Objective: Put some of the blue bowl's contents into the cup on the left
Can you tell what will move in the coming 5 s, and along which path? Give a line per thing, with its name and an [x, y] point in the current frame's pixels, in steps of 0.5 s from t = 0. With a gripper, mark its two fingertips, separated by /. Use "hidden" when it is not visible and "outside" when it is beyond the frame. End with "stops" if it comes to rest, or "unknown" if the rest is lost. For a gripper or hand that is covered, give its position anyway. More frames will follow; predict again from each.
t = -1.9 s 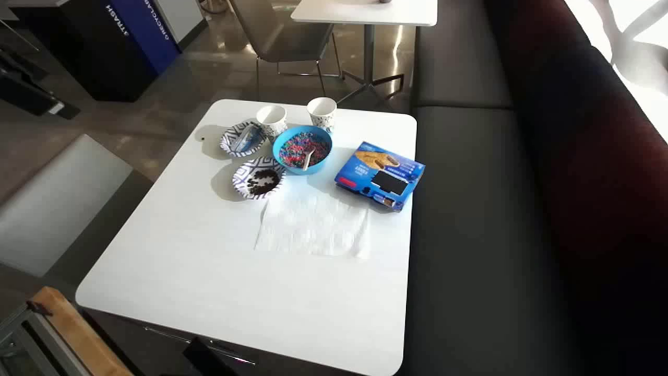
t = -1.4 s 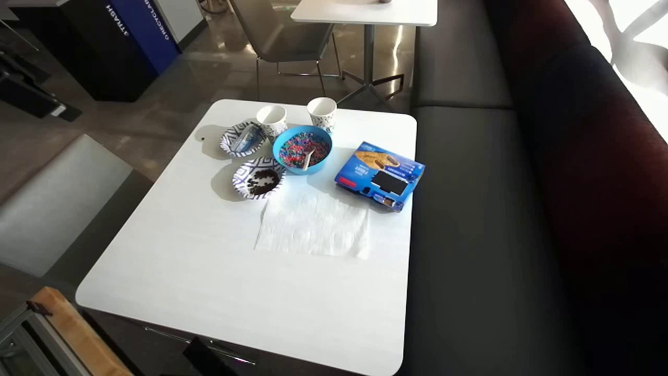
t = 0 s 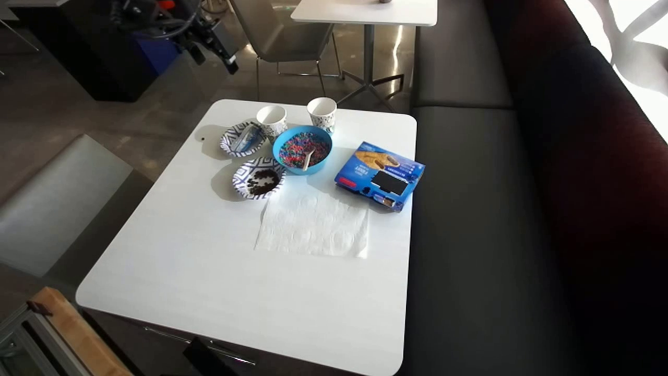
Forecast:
gripper: [235, 70]/[205, 62] [252, 53]/[219, 45] [253, 48]/[220, 40] [263, 43]/[229, 38] [295, 45]/[258, 41] [300, 47]/[260, 43] [293, 42]/[252, 36] [298, 6]/[260, 7] [310, 62]/[270, 66] [314, 73]/[273, 78] [310, 83]/[271, 92]

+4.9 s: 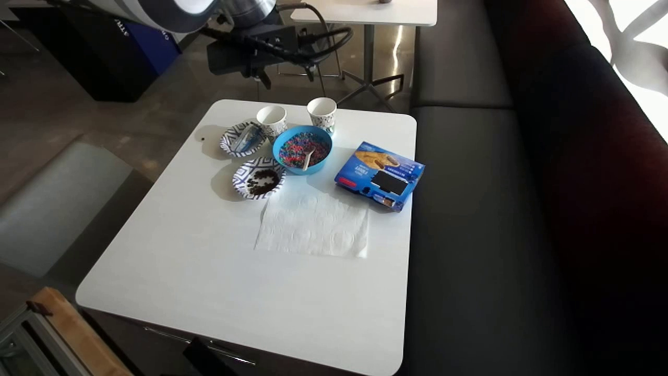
gripper: [312, 78]/[272, 87] [304, 130]/[267, 136] [295, 157]/[259, 165] [312, 155]/[278, 162] [313, 150]/[281, 157] [316, 153]/[285, 160] [316, 152]/[286, 160] [322, 154]/[298, 161] [317, 153]/[296, 159] [315, 153]/[295, 158] [316, 157]/[305, 160]

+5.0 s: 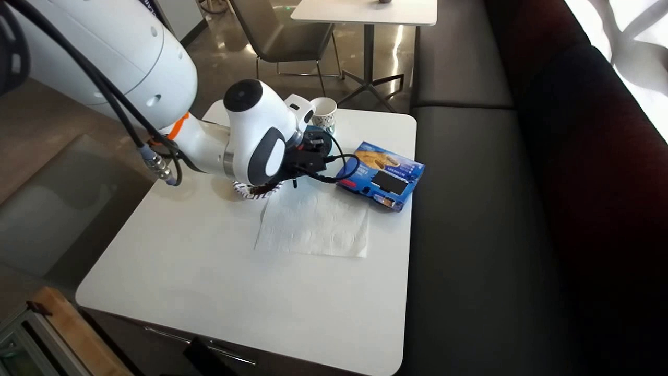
gripper: [316, 157]/[305, 160] [308, 156]/[304, 157] [301, 155]/[297, 156] [305, 155]/[301, 156] [307, 163]/[303, 165] [308, 165]/[303, 167] [310, 161]/[306, 162] [311, 157]/[307, 158] [309, 156]/[305, 157] [313, 153]/[308, 155] [318, 150]/[314, 152]

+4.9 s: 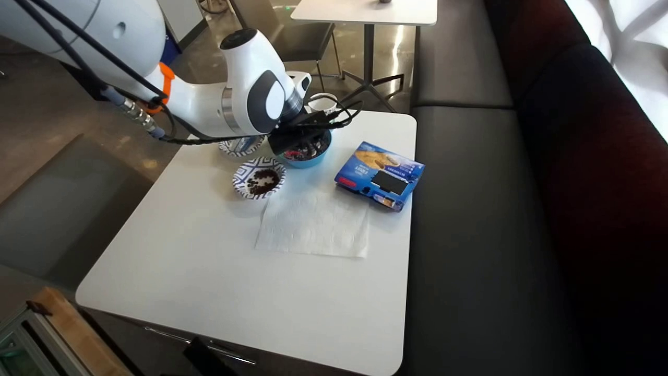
gripper: [317, 150]/[313, 152] [318, 149]/[314, 151] [316, 150]/[312, 151] [316, 151]/[312, 153] [313, 152]/[309, 154] [308, 154]/[304, 155] [307, 154]/[303, 155] [306, 145]/[302, 146] [308, 134]/[304, 135] [307, 121]/[302, 122] [314, 113]/[309, 113]

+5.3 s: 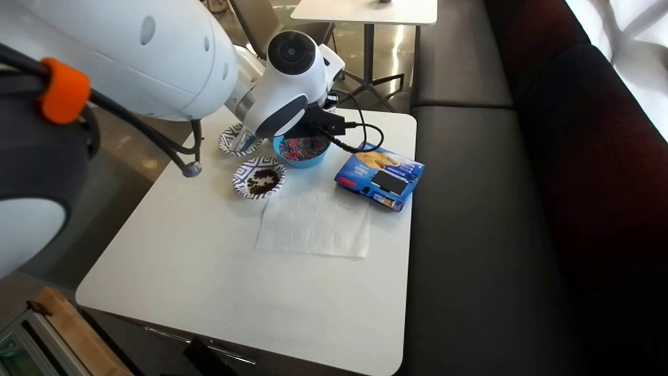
metal spoon: hidden hidden hidden hidden [324, 113] [325, 106] [326, 100] [325, 98] [324, 99] [317, 90] [305, 97]
gripper: [319, 110]/[314, 110] [325, 108]/[320, 108] [326, 108]/[322, 109] [329, 108]/[325, 109] [328, 109]/[324, 110] [332, 104]/[328, 107] [333, 99]/[330, 102] [334, 91]/[332, 95] [333, 96]/[331, 100] [327, 86]/[325, 90] [309, 93]/[307, 97]

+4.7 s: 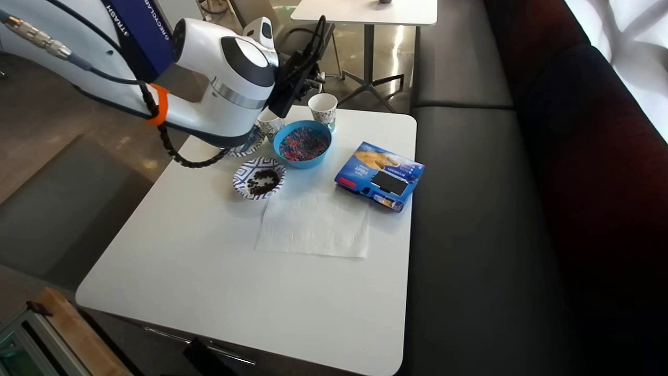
metal spoon: [312, 84] [299, 109] [293, 129] [296, 142] [301, 148] [308, 147] [312, 147] stops
gripper: [321, 82]/[319, 86] [300, 103]/[296, 106] [292, 132]/[288, 134] [295, 146]/[291, 148] [307, 148]/[302, 149] [315, 148]/[311, 149] [318, 149]/[314, 149] [320, 148]/[313, 149] [323, 145]/[300, 148] [312, 113]/[282, 120] [294, 127]/[259, 129]

